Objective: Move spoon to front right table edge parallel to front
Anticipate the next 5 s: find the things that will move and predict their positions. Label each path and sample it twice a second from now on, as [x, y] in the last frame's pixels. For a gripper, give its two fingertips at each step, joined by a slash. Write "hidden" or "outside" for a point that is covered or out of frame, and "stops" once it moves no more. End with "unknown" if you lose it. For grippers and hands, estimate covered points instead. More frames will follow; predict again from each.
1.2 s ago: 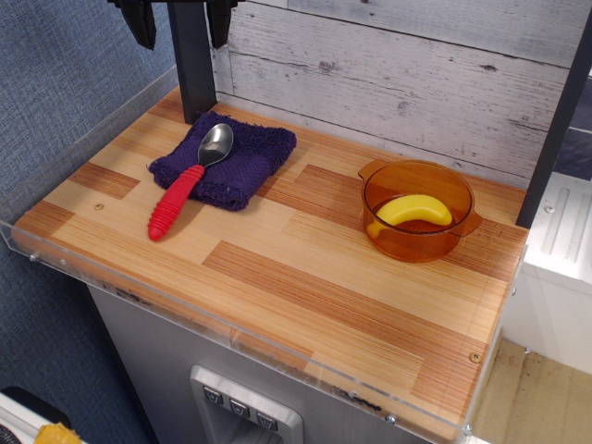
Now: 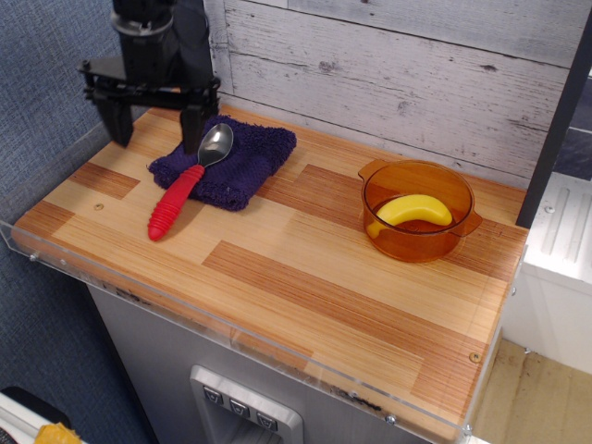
spoon with red handle: [189, 182] [190, 182] [190, 182] [191, 182] [183, 186] [180, 144] [198, 128] [258, 193] [325, 268] [365, 314] [381, 329]
folded purple towel: [224, 160] [224, 160] [223, 159] [223, 159] [217, 162] [212, 164] stops
black robot gripper: [123, 144]/[191, 152] [135, 166]/[193, 174] [147, 188]/[195, 196] [159, 209]/[197, 218] [154, 216]/[187, 226] [148, 178]/[185, 188] [174, 162]/[219, 167] [261, 234]/[296, 219] [351, 312]/[374, 282] [394, 357]/[415, 322] [404, 376]/[429, 336]

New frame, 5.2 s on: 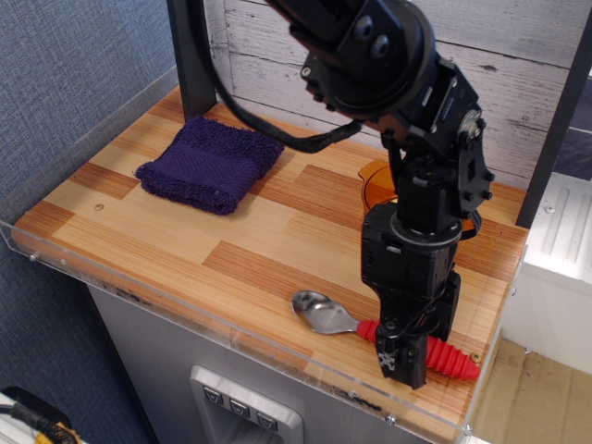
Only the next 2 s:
black robot gripper: [408, 384]/[435, 341] [379, 355]/[416, 305] [300, 299]/[348, 247] [207, 266]/[258, 224] [151, 246]/[204, 210]

